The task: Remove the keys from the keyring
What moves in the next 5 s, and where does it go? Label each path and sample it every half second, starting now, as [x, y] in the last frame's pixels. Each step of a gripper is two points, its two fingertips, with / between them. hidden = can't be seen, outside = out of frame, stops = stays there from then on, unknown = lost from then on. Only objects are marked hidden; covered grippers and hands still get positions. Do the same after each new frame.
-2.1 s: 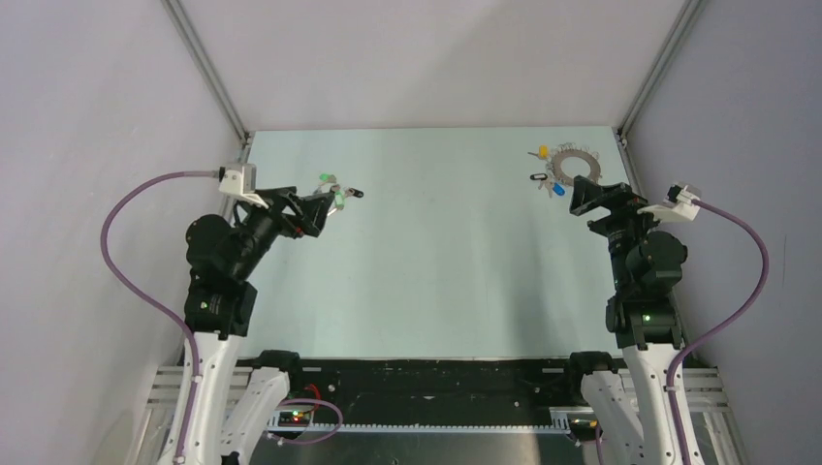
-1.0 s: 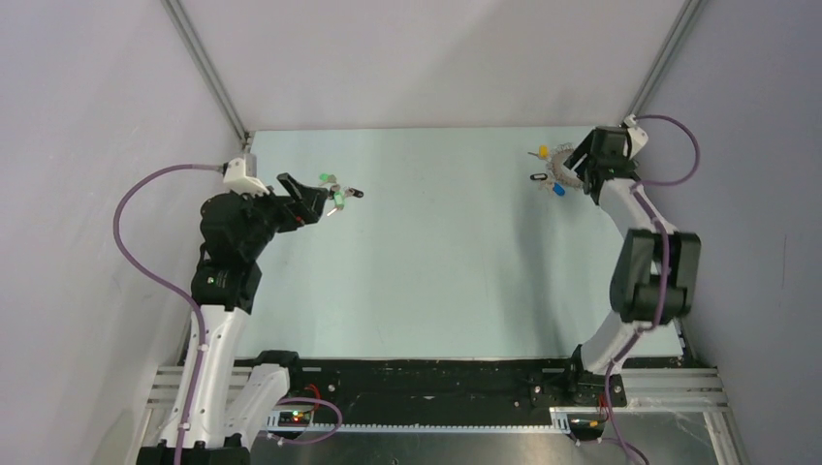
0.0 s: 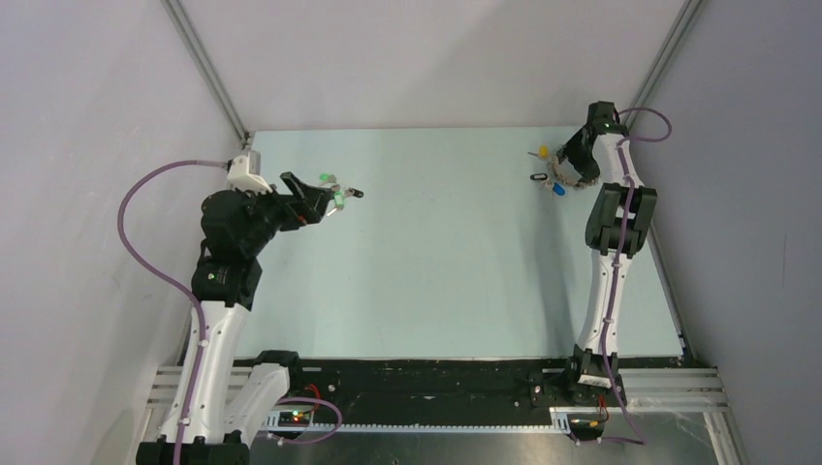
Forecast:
large metal keyring disc: [577, 166] [553, 193] [526, 225] [525, 227] [523, 233] [467, 213] [458, 219] [449, 220] [438, 223] [430, 219] [427, 224]
key with yellow tag: [541, 153] hidden hidden hidden hidden [464, 197] hidden hidden hidden hidden [420, 206]
key with blue tag: [557, 189] [522, 205] [483, 224] [484, 225] [488, 235] [450, 222] [441, 211] [433, 215] [420, 227] [416, 234] [421, 242]
key with black tag: [539, 177] [518, 192] [492, 210] [489, 217] [488, 225] [462, 202] [439, 210] [433, 215] [420, 227] [416, 233] [421, 240]
robot's left gripper: [299, 196]/[329, 190] [297, 195]/[328, 189] [296, 196]/[327, 190] [296, 197]/[327, 191] [294, 197]/[325, 190] [317, 193]/[345, 190] [374, 173]/[399, 184] [390, 209]/[411, 233] [400, 211]/[413, 235] [410, 221]/[418, 241] [421, 237]/[424, 250]
robot's right gripper: [561, 164]/[579, 180] [522, 180]/[539, 197] [501, 200]/[522, 212] [482, 218]/[507, 218] [501, 224]/[501, 224] [471, 199]/[471, 199] [461, 187]/[461, 187] [448, 190]/[448, 190] [438, 193]/[438, 193] [434, 192]/[434, 192] [428, 198]/[428, 198]

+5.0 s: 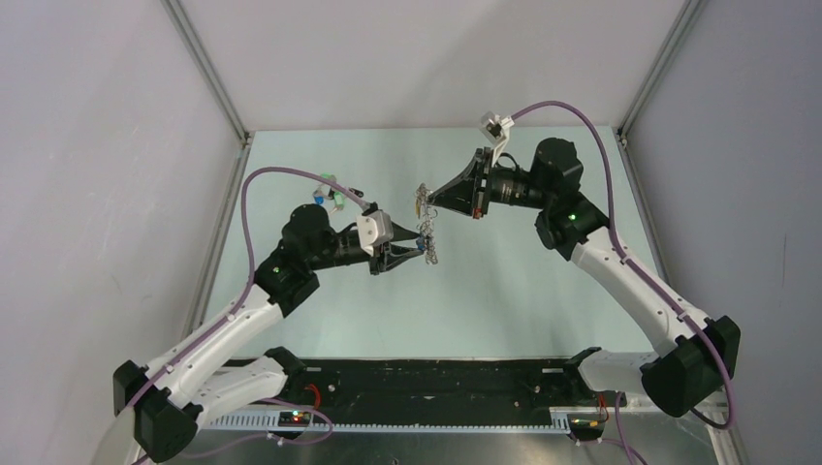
large metal keyring disc: [426, 225] [423, 226] [422, 234] [419, 242] [420, 237] [417, 247] [419, 251] [421, 256] [425, 247] [432, 252] [420, 238]
key with yellow tag: [420, 206] [413, 207] hidden hidden hidden hidden hidden [411, 229] [412, 226] [420, 229] hidden
robot's left gripper: [421, 237]/[424, 250] [420, 235]/[425, 254] [421, 240]/[421, 240] [409, 223]/[409, 223] [407, 228]/[407, 228] [409, 233]/[409, 233] [413, 242]/[413, 242] [414, 241]/[414, 241] [422, 249]/[422, 249] [424, 250]/[424, 250] [414, 235]/[414, 235]
robot's right gripper: [428, 198]/[428, 198] [423, 202]/[423, 202] [422, 202]/[422, 202] [435, 224]/[447, 208] [432, 246]/[446, 224] [434, 233]/[448, 209] [424, 224]/[431, 211] [411, 236]/[417, 219] [420, 222]/[420, 222] [429, 219]/[431, 214] [442, 234]/[453, 209]

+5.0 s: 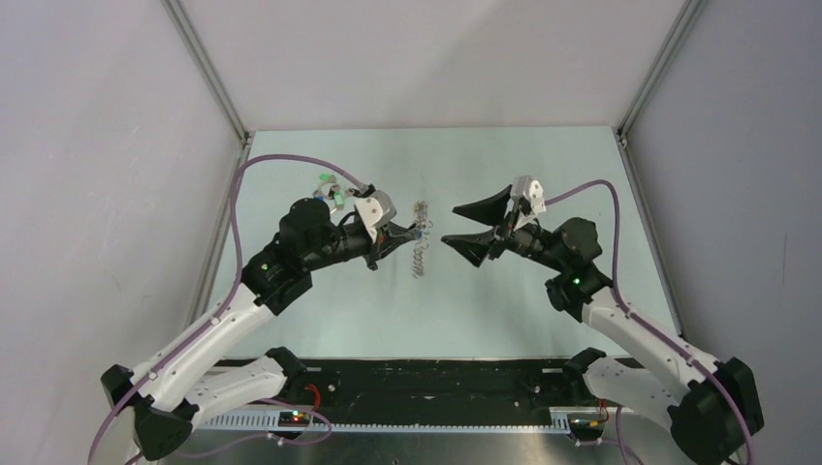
large metal keyring disc: [420, 238] [421, 248] [422, 237] [427, 233] [440, 224] [454, 226] [468, 223] [473, 206] [479, 185] [475, 185] [466, 189]
key with yellow tag: hidden [411, 243] hidden hidden hidden [440, 216] [469, 210] [469, 194] [476, 170] [467, 171] [455, 174]
key with blue tag: [417, 234] [414, 230] [415, 232] [419, 239] hidden [465, 240] [479, 226] [490, 208] [499, 188] [494, 189] [486, 192]
key with black tag: hidden hidden hidden hidden [439, 239] [463, 235] [474, 211] [483, 194] [491, 173] [486, 173] [478, 176]
robot's left gripper: [413, 235]/[413, 235] [409, 231]/[409, 231] [409, 230]/[409, 230] [399, 217]/[410, 233] [365, 193]/[389, 215] [363, 193]/[389, 216] [369, 198]/[393, 221] [382, 190]/[405, 215] [425, 186]/[447, 215] [443, 168]/[464, 199] [450, 149]/[465, 175]
robot's right gripper: [442, 235]/[453, 208] [418, 258]/[439, 232] [411, 246]/[416, 241] [431, 239]/[432, 237] [443, 234]/[444, 232] [463, 224]/[463, 223] [472, 225]/[473, 225] [484, 198]/[483, 199] [497, 175]/[496, 177] [492, 178]/[491, 179] [482, 181]/[481, 183]

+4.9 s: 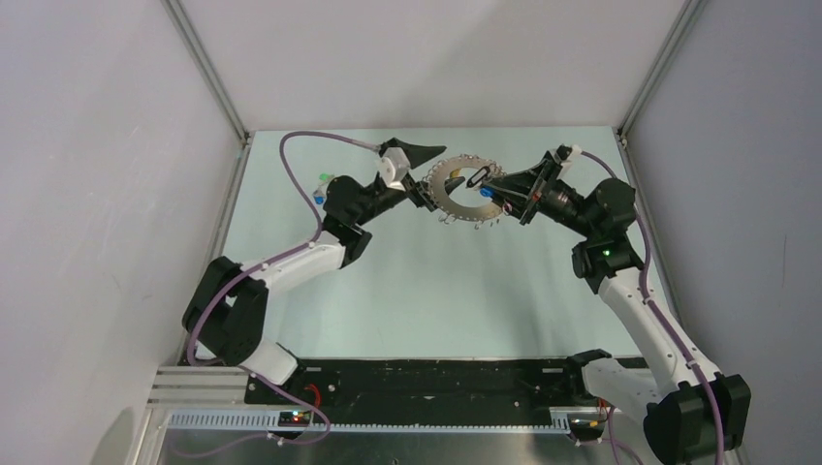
robot's left gripper: [447, 149]/[464, 176] [458, 157]/[468, 177] [460, 160]/[467, 175] [460, 162]/[468, 178] [461, 169]/[465, 177] [457, 165]/[468, 187] [455, 169]/[465, 187] [455, 170]/[464, 187] [465, 168]/[465, 170] [467, 167]/[469, 171] [454, 175]/[454, 175]

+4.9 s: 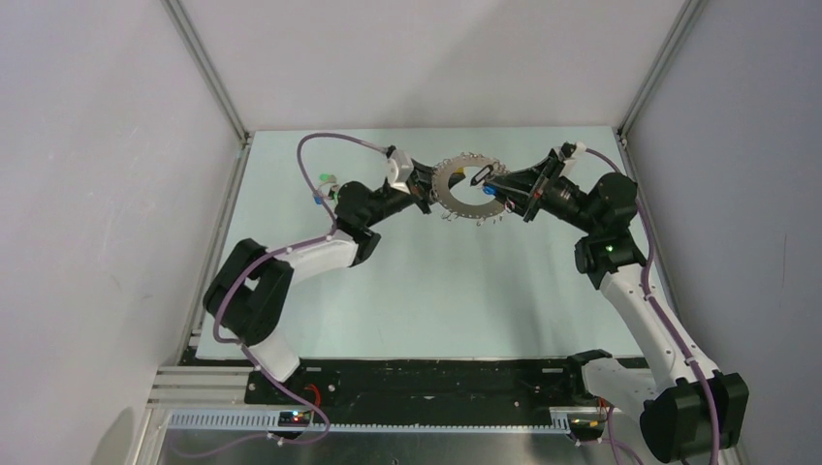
large metal keyring disc: [471, 186] [455, 218] [395, 197] [396, 228] [399, 248] [387, 243] [385, 244] [387, 249] [393, 255] [405, 256] [410, 246]
key with yellow tag: [460, 170] [428, 189] [392, 189] [394, 210] [388, 215] [384, 216] [384, 218] [387, 222] [394, 228] [401, 234] hidden
key with blue tag: [489, 190] [474, 217] [417, 188] [425, 235] [389, 240] hidden [420, 257] hidden hidden [429, 254] [438, 269]
key with black tag: [482, 175] [463, 205] [416, 189] [413, 226] hidden hidden hidden hidden hidden hidden [433, 267]
robot's left gripper: [463, 172]/[463, 172] [435, 195]/[435, 195] [391, 194]/[391, 194] [395, 220]/[395, 220] [386, 220]/[386, 220] [381, 222]/[381, 222] [384, 221]/[384, 221] [387, 223]/[387, 223] [394, 230]/[394, 230] [402, 237]/[402, 237] [406, 226]/[406, 226]
robot's right gripper: [485, 179]/[485, 181] [480, 217]/[480, 218] [462, 216]/[470, 215] [447, 222]/[464, 204] [434, 244]/[445, 220] [408, 243]/[414, 227] [395, 230]/[399, 216] [395, 233]/[400, 217] [409, 228]/[414, 210] [417, 231]/[422, 213] [424, 236]/[427, 218]

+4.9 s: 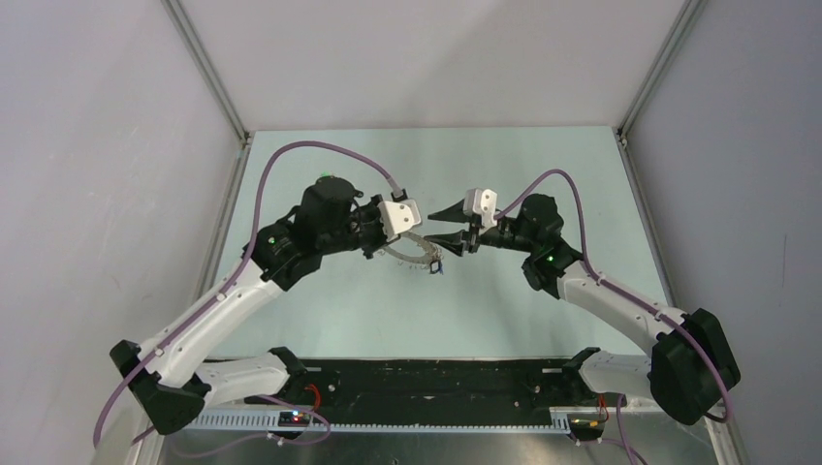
large metal keyring disc: [408, 245] [422, 249] [425, 252] [425, 252] [429, 249] [433, 245] [416, 253] [419, 260] [415, 262] [405, 262] [411, 257]
key with blue tag: [439, 267] [432, 280] [437, 285] [447, 283] [439, 281] [426, 279] [431, 282] hidden hidden [434, 271] [439, 273]
robot's right gripper: [424, 235]/[427, 217] [426, 235]/[428, 218] [426, 233]/[427, 225] [425, 233]/[426, 228] [430, 228]/[430, 228] [442, 221]/[442, 221] [446, 224]/[450, 213] [428, 235]/[432, 221] [418, 241]/[421, 228] [417, 239]/[419, 227] [413, 240]/[414, 230]

